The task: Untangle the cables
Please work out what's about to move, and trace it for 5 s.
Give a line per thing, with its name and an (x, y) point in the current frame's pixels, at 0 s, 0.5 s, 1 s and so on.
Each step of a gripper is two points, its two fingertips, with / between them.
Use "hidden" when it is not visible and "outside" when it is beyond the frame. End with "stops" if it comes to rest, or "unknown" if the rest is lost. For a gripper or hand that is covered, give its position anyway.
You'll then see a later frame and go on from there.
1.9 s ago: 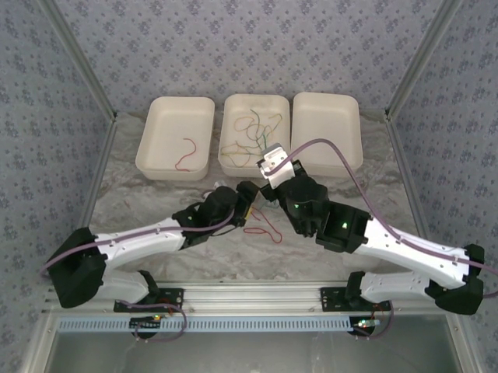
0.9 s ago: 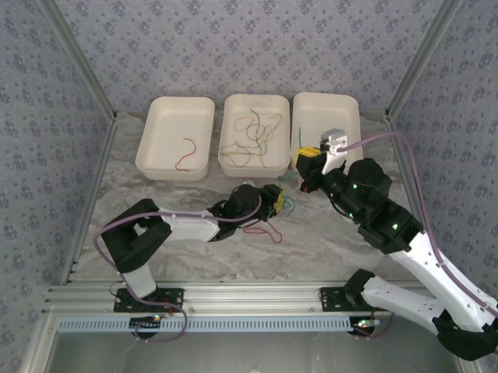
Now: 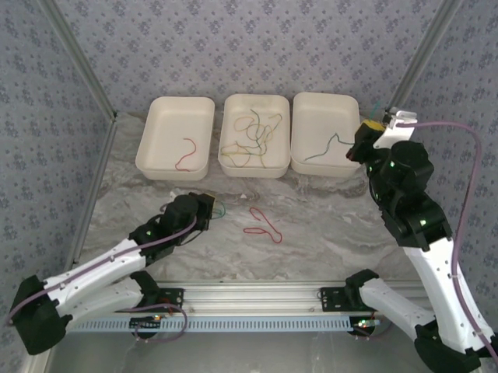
green cable: (342, 140) (342, 127) (336, 120) (325, 136) (301, 167) (298, 180) (301, 181) (302, 182) (303, 185) (304, 187) (349, 139)
green cable: (215, 211) (207, 221) (208, 221) (219, 213) (219, 213) hidden hidden hidden hidden hidden hidden
robot's left gripper: (214, 199)/(214, 199) (206, 210)/(206, 209) (207, 212)/(208, 211) (209, 200)/(222, 185) (243, 192)/(257, 173) (253, 203)/(265, 185) (253, 199)/(257, 191) (253, 195)/(253, 194) (237, 202)/(237, 202) (239, 201)/(239, 201) (238, 206)/(243, 184)
robot's right gripper: (364, 123)/(365, 123) (370, 111)/(370, 111) (370, 110)/(370, 111) (353, 121)/(353, 121) (321, 153)/(321, 153) (322, 163)/(323, 163) (325, 165)/(325, 165) (327, 167)/(327, 168) (345, 166)/(345, 167) (350, 167)/(350, 168) (380, 139)/(381, 140)

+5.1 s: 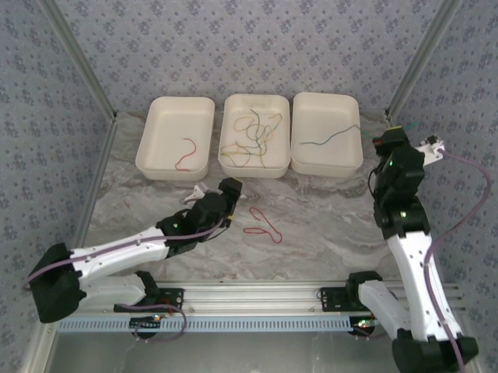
green cable: (358, 129) (349, 121) (336, 115) (335, 138) stops
green cable: hidden (219, 213) (219, 213) (219, 213) (219, 213) (219, 213) (219, 213) (219, 213) (230, 201) (242, 190) (249, 186)
robot's left gripper: (233, 205)/(239, 184) (215, 212)/(222, 195) (206, 218)/(214, 201) (207, 218)/(215, 201) (188, 215)/(196, 201) (191, 223)/(198, 210) (183, 230)/(189, 214) (186, 240)/(194, 225) (195, 232)/(200, 224) (234, 211)/(239, 210) (241, 190)/(250, 191)
robot's right gripper: (395, 129)/(396, 130) (379, 114)/(379, 115) (367, 113)/(367, 114) (356, 130)/(357, 139) (310, 147)/(316, 151) (231, 211)/(240, 209) (220, 210)/(229, 204) (224, 207)/(225, 206) (231, 183)/(232, 182) (254, 180)/(254, 180) (257, 184)/(258, 184)

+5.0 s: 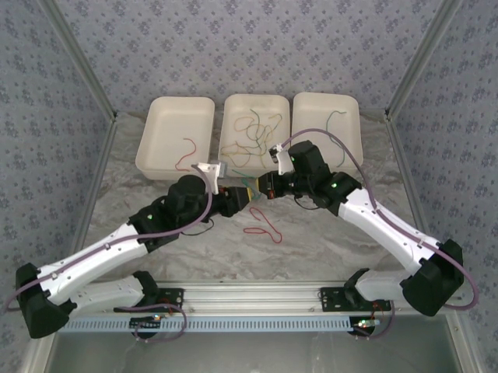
green cable: (249, 186) (249, 186) (250, 185) (268, 174) (280, 167) (289, 159) (295, 155) (326, 126) (338, 118) (332, 129) (327, 141)
robot's left gripper: (241, 190)/(250, 191) (243, 191)/(250, 192) (243, 189)/(244, 189) (243, 213)/(244, 213) (263, 222)/(263, 222) (255, 211)/(255, 211) (253, 202)/(253, 202) (241, 216)/(244, 198) (222, 224)/(236, 212) (226, 231)/(244, 226) (225, 228)/(240, 223)
robot's right gripper: (257, 184)/(258, 184) (257, 185)/(257, 185) (260, 181)/(261, 181) (282, 149)/(282, 149) (294, 131)/(294, 131) (312, 130)/(312, 130) (327, 123)/(327, 123) (340, 107)/(340, 107) (357, 93)/(358, 93) (338, 112)/(339, 114) (329, 110)/(335, 115)

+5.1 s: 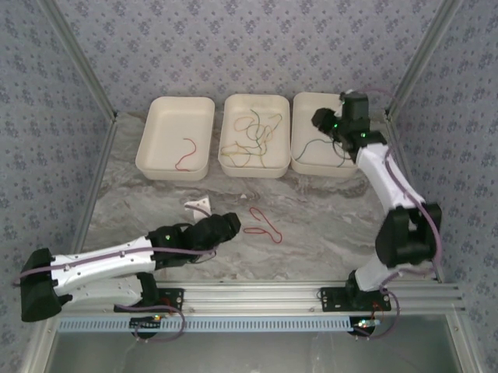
long red cable: (265, 227) (265, 227) (265, 227) (260, 225) (256, 223) (252, 223) (251, 224) (249, 220) (240, 212) (252, 203) (276, 194)
robot's left gripper: (220, 224)/(235, 218) (199, 218)/(211, 210) (196, 223)/(207, 215) (198, 224)/(208, 216) (218, 222)/(228, 215) (238, 223)/(249, 217) (241, 218)/(248, 214) (245, 211)/(246, 210) (219, 191)/(219, 190) (215, 187)/(215, 187) (227, 207)/(227, 207)
robot's right gripper: (316, 117)/(324, 121) (262, 223)/(275, 219) (262, 227)/(271, 224) (265, 226)/(266, 226) (263, 218)/(263, 218) (260, 221)/(261, 220) (258, 222)/(258, 222) (260, 220)/(261, 220) (259, 216)/(259, 216) (270, 224)/(270, 223) (343, 187)/(343, 187)

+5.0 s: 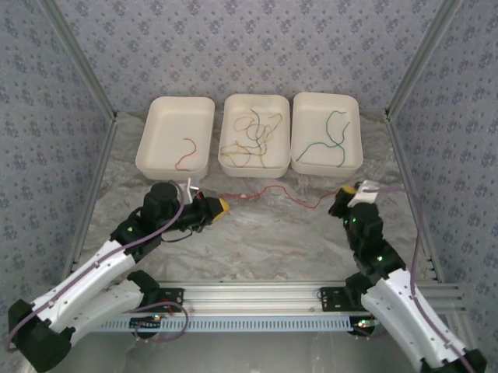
long red cable: (276, 194) (288, 181) (301, 175) (312, 174) (321, 157) (314, 175) (295, 184) (273, 191) (233, 170) (181, 131) (168, 125)
robot's left gripper: (227, 207)/(227, 206) (223, 223)/(223, 223) (242, 235)/(242, 235) (258, 242)/(258, 242) (252, 237)/(260, 244) (224, 206)/(246, 220) (248, 181)/(272, 201) (263, 190)/(263, 191) (220, 153)/(220, 153) (179, 124)/(179, 124) (160, 118)/(160, 118)
robot's right gripper: (342, 188)/(342, 188) (364, 137)/(364, 137) (365, 114)/(365, 114) (366, 105)/(366, 105) (362, 92)/(362, 93) (324, 90)/(325, 91) (278, 112)/(279, 112) (270, 115)/(270, 115) (287, 114)/(308, 116) (279, 192)/(297, 187) (278, 219)/(296, 210)

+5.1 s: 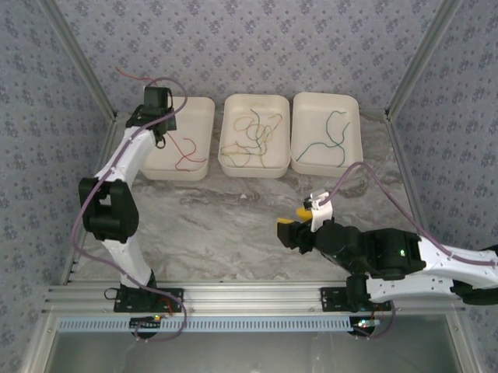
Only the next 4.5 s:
long red cable: (165, 124) (173, 140) (175, 142) (176, 141) stops
robot's left gripper: (159, 118)/(159, 118) (170, 138)/(171, 138) (173, 138)/(173, 138) (176, 146)/(177, 146) (167, 141)/(178, 142) (146, 131)/(172, 126) (137, 187)/(163, 172) (140, 200)/(168, 193) (138, 182)/(165, 177) (138, 183)/(165, 179)
robot's right gripper: (279, 220)/(297, 211) (275, 214)/(296, 209) (258, 202)/(278, 198) (255, 177)/(274, 175) (262, 170)/(282, 169) (285, 164)/(306, 165) (342, 179)/(372, 189) (354, 197)/(382, 206) (349, 185)/(377, 192) (339, 182)/(366, 186)

